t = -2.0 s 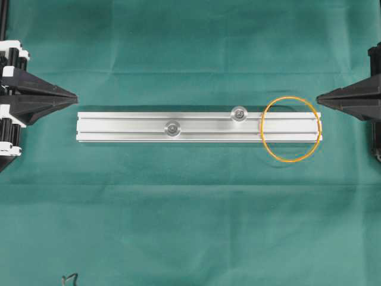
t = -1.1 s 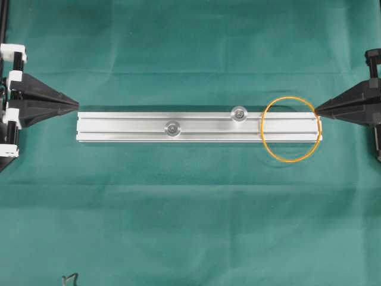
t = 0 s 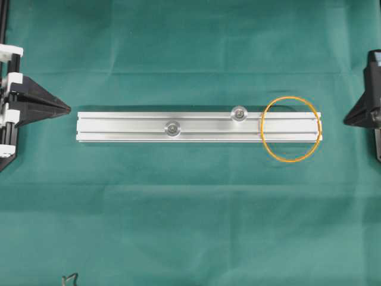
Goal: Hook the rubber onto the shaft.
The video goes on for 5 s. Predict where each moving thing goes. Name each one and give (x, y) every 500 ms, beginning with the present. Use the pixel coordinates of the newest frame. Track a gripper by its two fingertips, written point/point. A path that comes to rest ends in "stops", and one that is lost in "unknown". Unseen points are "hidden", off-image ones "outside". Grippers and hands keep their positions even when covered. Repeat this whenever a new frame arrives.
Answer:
robot's right gripper: (346, 125)/(346, 124) (367, 124)/(367, 123) (367, 130)/(368, 117) (366, 145)/(369, 102) (366, 144)/(368, 102) (345, 145)/(348, 103) (312, 145)/(315, 102) (300, 143)/(304, 101) (300, 143)/(304, 101) (299, 151)/(302, 109) (292, 167)/(293, 127)

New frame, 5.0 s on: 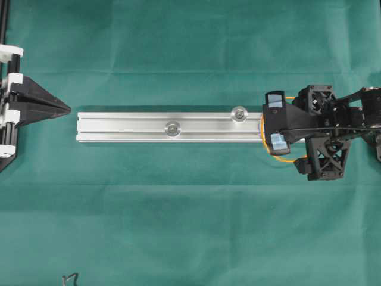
orange rubber ring: (291, 129) (291, 129) (291, 129) (291, 129) (291, 129) (290, 129) (288, 130) (291, 127) (292, 124) (290, 122) (289, 120)
robot's right gripper: (292, 167)/(293, 127) (289, 179)/(289, 141) (289, 183)/(289, 146) (288, 183)/(287, 147) (288, 170)/(288, 160) (287, 166)/(287, 164) (288, 166)/(288, 163) (294, 158)/(294, 155) (302, 148)/(302, 144) stops

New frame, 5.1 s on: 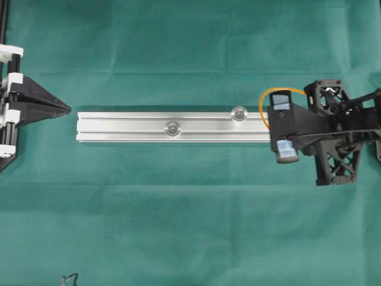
orange rubber ring: (289, 119) (259, 117) (242, 118) (239, 118) (238, 120) (237, 121) (238, 122) (238, 124) (238, 128) (239, 134) (240, 140)
robot's right gripper: (299, 144)/(299, 141) (269, 142)/(269, 139) (251, 143)/(251, 140) (251, 143)/(251, 140) (250, 143)/(251, 140) (247, 146)/(247, 143) (248, 148)/(248, 145) (248, 150)/(248, 146) (248, 152)/(248, 149) (248, 159)/(248, 156) (248, 164)/(248, 161)

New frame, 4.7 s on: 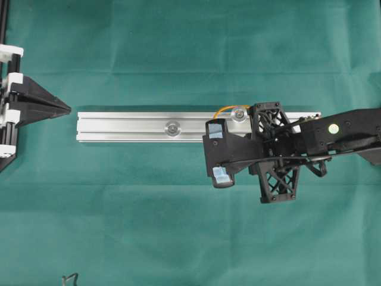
orange rubber ring: (239, 137) (240, 141) (241, 145) (242, 148) (239, 148) (234, 149) (229, 146) (226, 138) (224, 133) (222, 131) (217, 128)
robot's right gripper: (248, 161)/(248, 158) (249, 167)/(249, 164) (249, 178)/(248, 175) (248, 188)/(247, 185) (242, 190)/(242, 187) (227, 194)/(228, 191) (214, 190)/(215, 187) (208, 170)/(210, 168) (200, 161)/(203, 159) (200, 160)/(202, 158) (186, 152)/(189, 150)

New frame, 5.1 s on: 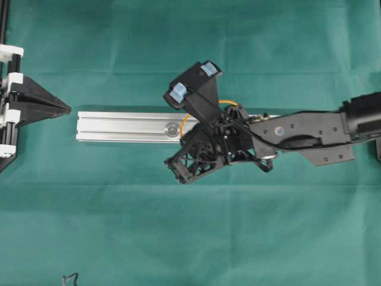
orange rubber ring: (215, 126) (210, 125) (206, 124) (204, 123) (203, 124) (202, 123) (201, 122) (200, 122) (201, 123) (203, 126) (206, 127)
robot's right gripper: (181, 147)/(184, 145) (172, 140)/(174, 139) (163, 140)/(165, 139) (160, 137)/(162, 135) (156, 137)/(159, 136) (155, 134)/(157, 133) (153, 132)/(155, 131) (152, 133)/(154, 132) (155, 140)/(157, 139) (158, 147)/(160, 146) (171, 147)/(174, 146)

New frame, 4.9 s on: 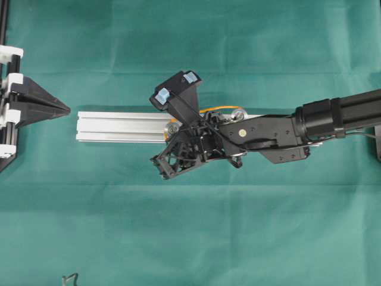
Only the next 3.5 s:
robot's right gripper: (169, 148)/(171, 147) (179, 147)/(181, 145) (186, 146)/(188, 145) (185, 146)/(188, 144) (171, 152)/(201, 134) (171, 151)/(201, 134) (172, 143)/(202, 125) (177, 134)/(209, 115)

